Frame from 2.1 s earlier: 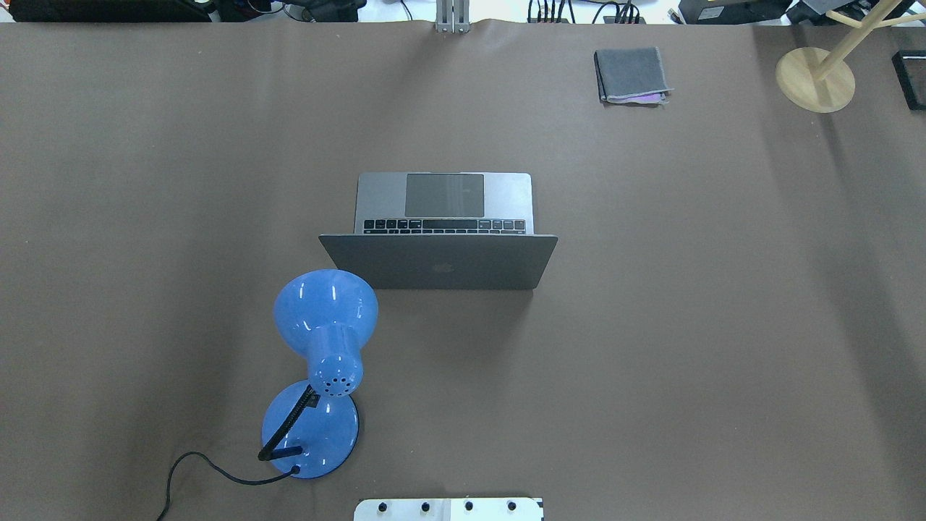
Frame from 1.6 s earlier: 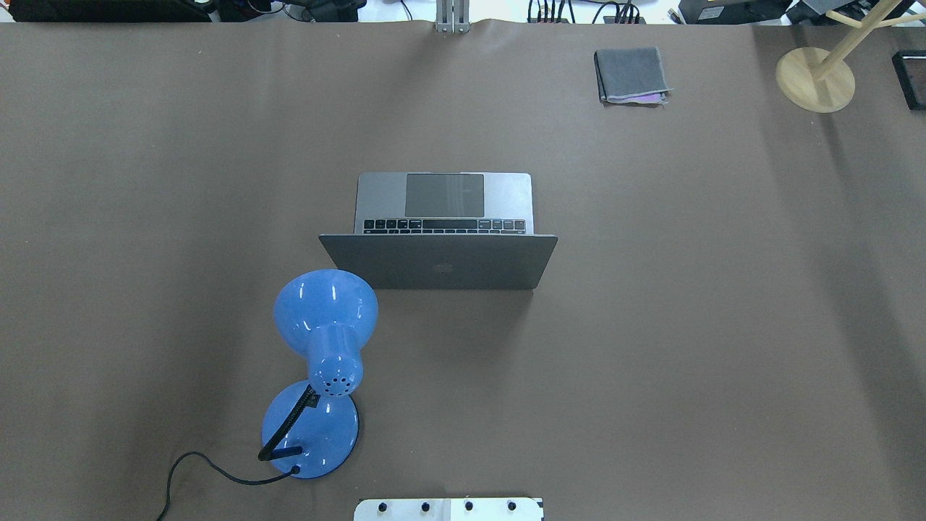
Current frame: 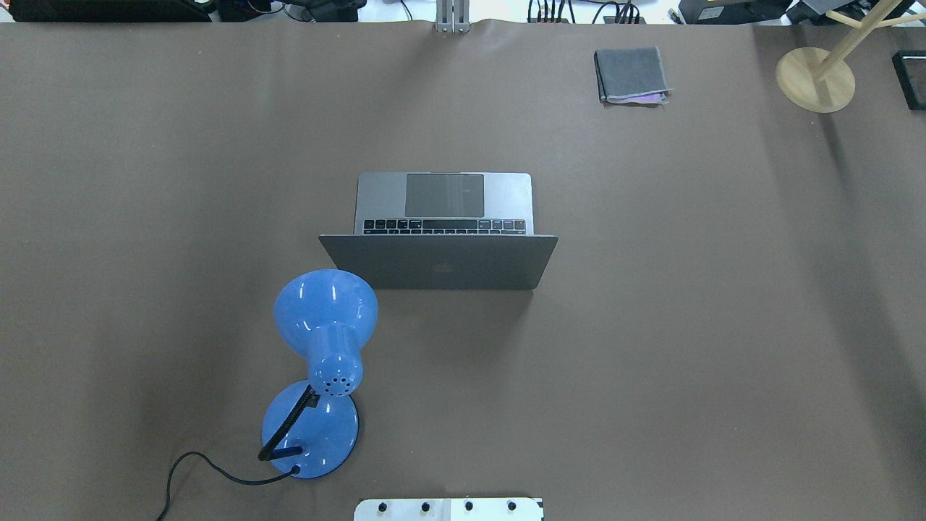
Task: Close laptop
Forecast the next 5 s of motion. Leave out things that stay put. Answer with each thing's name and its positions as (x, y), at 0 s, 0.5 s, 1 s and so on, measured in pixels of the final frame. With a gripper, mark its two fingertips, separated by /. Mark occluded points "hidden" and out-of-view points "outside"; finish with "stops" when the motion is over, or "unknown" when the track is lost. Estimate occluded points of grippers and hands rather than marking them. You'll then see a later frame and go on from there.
robot's left gripper: outside outside outside (11, 115)/(26, 122) (109, 147)/(109, 147) (182, 188)/(182, 188) (224, 225)/(224, 225) (253, 254)/(253, 254) (279, 272)/(279, 272) (310, 273)/(310, 273) (328, 281)/(328, 281)
robot's right gripper: outside outside outside (879, 224)/(899, 225) (808, 245)/(808, 245) (745, 274)/(745, 274) (673, 304)/(673, 304) (629, 338)/(629, 338) (592, 345)/(592, 345) (571, 314)/(571, 314) (547, 287)/(547, 287)

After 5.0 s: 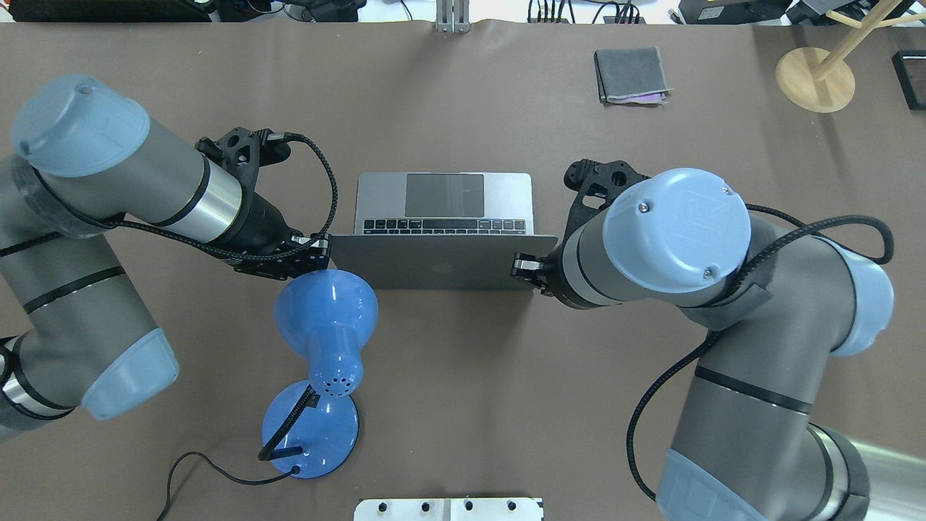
robot's left gripper: (328, 281)/(328, 281) (344, 274)/(344, 274) (357, 261)/(357, 261) (360, 220)/(360, 220) (368, 183)/(368, 183) (374, 163)/(374, 163) (369, 156)/(369, 156) (370, 172)/(370, 172) (378, 164)/(378, 164) (367, 137)/(367, 137) (256, 133)/(260, 133)
robot's right gripper: (547, 287)/(547, 287) (534, 263)/(534, 263) (531, 236)/(531, 236) (530, 219)/(530, 219) (523, 199)/(523, 199) (506, 177)/(506, 177) (498, 167)/(498, 167) (501, 169)/(501, 169) (504, 159)/(504, 159) (550, 149)/(550, 149) (661, 163)/(666, 165)

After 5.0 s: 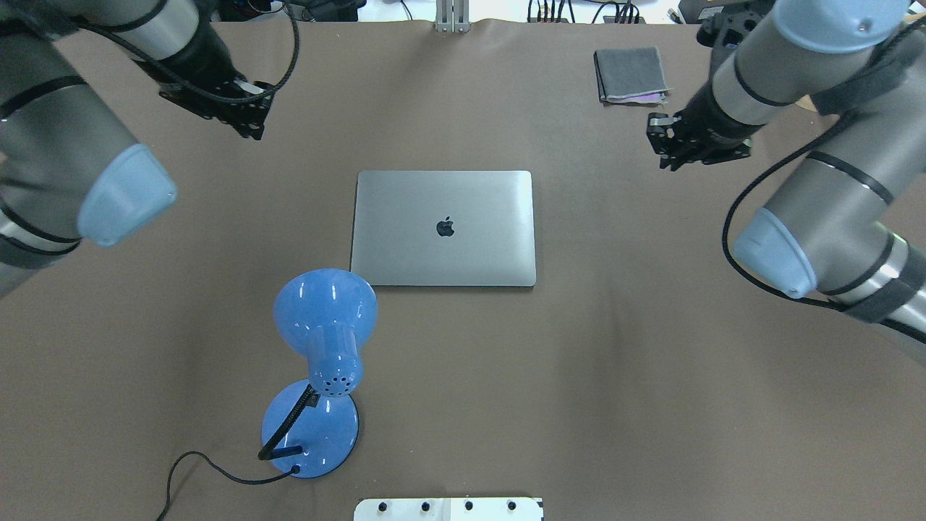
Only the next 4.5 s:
robot's left gripper: (256, 133)/(260, 133) (41, 110)/(93, 132) outside outside outside outside outside outside stops
robot's right gripper: (661, 163)/(666, 165) (788, 191)/(841, 192) outside outside outside outside outside stops

